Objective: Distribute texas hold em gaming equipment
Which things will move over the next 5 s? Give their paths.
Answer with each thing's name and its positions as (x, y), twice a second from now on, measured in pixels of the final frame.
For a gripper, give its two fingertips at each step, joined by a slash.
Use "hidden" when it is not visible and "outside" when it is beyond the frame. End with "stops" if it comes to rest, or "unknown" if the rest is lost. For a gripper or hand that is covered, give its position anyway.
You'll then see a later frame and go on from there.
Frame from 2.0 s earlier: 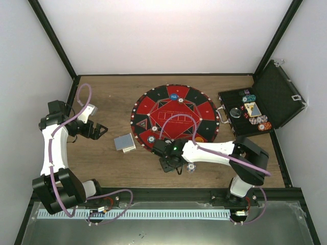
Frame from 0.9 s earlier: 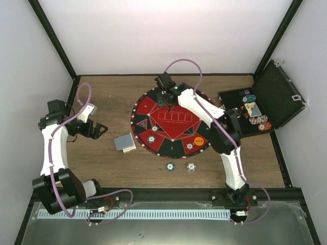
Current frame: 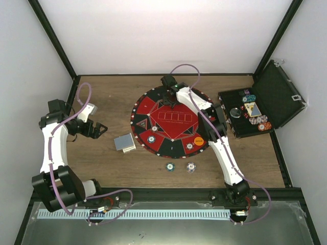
robot's left gripper: (93, 122)/(107, 129) (93, 122)/(107, 128) (92, 122)/(106, 129) (92, 123)/(106, 130) (92, 123)/(106, 130) (91, 123)/(106, 130) (91, 123)/(106, 130) (91, 123)/(105, 131) (90, 125)/(104, 136) (90, 125)/(104, 135) (90, 122)/(104, 132)
robot's right gripper: (168, 102)/(174, 101) (165, 102)/(176, 101) (157, 95)/(169, 92) (158, 162)/(174, 154) (163, 170)/(177, 165) (164, 170)/(175, 166) (166, 168)/(174, 165) (166, 168)/(174, 164) (167, 165)/(175, 162) (180, 139)/(189, 138) (193, 130)/(201, 130)

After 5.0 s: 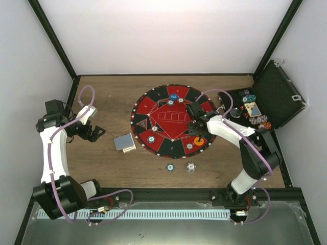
robot's right gripper: (192, 130)/(200, 130) (191, 133)/(199, 132) (191, 132)/(199, 132) (191, 132)/(199, 132) (190, 131)/(205, 130) (177, 161)/(195, 157) (184, 168)/(198, 166) (187, 168)/(195, 166) (186, 165)/(195, 164) (167, 140)/(176, 138) (158, 137)/(165, 135)

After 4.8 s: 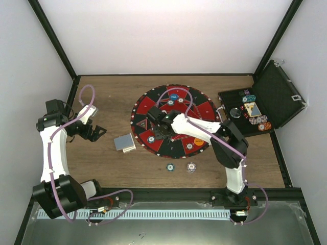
robot's right gripper: (159, 135)/(167, 133) (157, 139)/(164, 137) (156, 138)/(167, 134) (178, 150)/(194, 147) (184, 162)/(200, 160) (184, 165)/(197, 163) (186, 166)/(195, 165) (187, 167)/(195, 165) (184, 159)/(192, 157) (180, 119)/(189, 118) (187, 102)/(195, 101)

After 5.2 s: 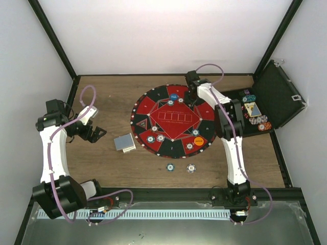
purple-white poker chip: (191, 168) (191, 168) (191, 168) hidden hidden hidden hidden hidden hidden hidden (206, 130)
robot's left gripper: (92, 122)/(106, 132) (92, 122)/(105, 132) (92, 122)/(106, 132) (93, 123)/(107, 133) (93, 124)/(106, 134) (93, 124)/(106, 134) (93, 124)/(106, 134) (93, 124)/(106, 135) (97, 133)/(108, 146) (105, 136)/(113, 150) (107, 135)/(114, 150)
robot's right gripper: (188, 102)/(195, 102) (184, 99)/(194, 100) (188, 108)/(201, 108) (184, 162)/(200, 160) (184, 172)/(197, 170) (186, 170)/(197, 169) (186, 168)/(195, 167) (187, 146)/(196, 146) (203, 125)/(211, 126) (203, 128)/(210, 130) (200, 123)/(216, 127)

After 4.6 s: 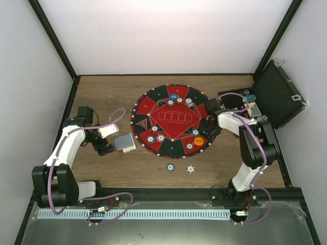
blue-backed deck of cards: (124, 142) (124, 142) (124, 142) (124, 142) (124, 142) (124, 142) (124, 142) (124, 141) (124, 137) (127, 137) (130, 139)
robot's left gripper: (105, 136)/(113, 151) (110, 135)/(116, 150) (114, 134)/(120, 150) (117, 136)/(122, 152) (116, 135)/(121, 151) (117, 135)/(122, 151) (118, 137)/(121, 151) (118, 139)/(120, 150) (117, 136)/(119, 147) (122, 132)/(124, 144) (125, 135)/(127, 147)
robot's right gripper: (202, 129)/(212, 131) (199, 121)/(217, 124) (192, 126)/(212, 129) (192, 128)/(212, 130) (192, 128)/(211, 131) (187, 129)/(206, 131) (183, 130)/(199, 132) (180, 133)/(196, 135) (171, 132)/(186, 134) (146, 136)/(156, 139) (139, 138)/(146, 141)

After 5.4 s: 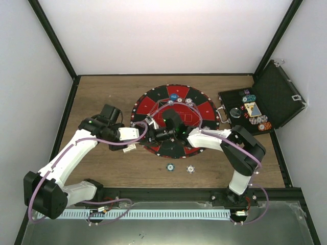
blue-backed deck of cards: (130, 139) hidden hidden (134, 142) (135, 145) stops
robot's left gripper: (125, 134)/(127, 146) (126, 135)/(128, 147) (126, 132)/(128, 147) (131, 131)/(132, 151) (134, 135)/(135, 155) (137, 136)/(138, 153) (137, 137)/(138, 151) (136, 137)/(137, 151) (136, 138)/(137, 152) (136, 139)/(136, 153) (137, 137)/(138, 151)
robot's right gripper: (133, 140)/(139, 144) (129, 140)/(133, 143) (130, 140)/(131, 142) (130, 144)/(131, 146) (135, 146)/(135, 148) (134, 145)/(135, 147) (135, 145)/(135, 146) (134, 144)/(134, 146) (134, 144)/(135, 146) (137, 138)/(140, 142) (132, 138)/(136, 142)

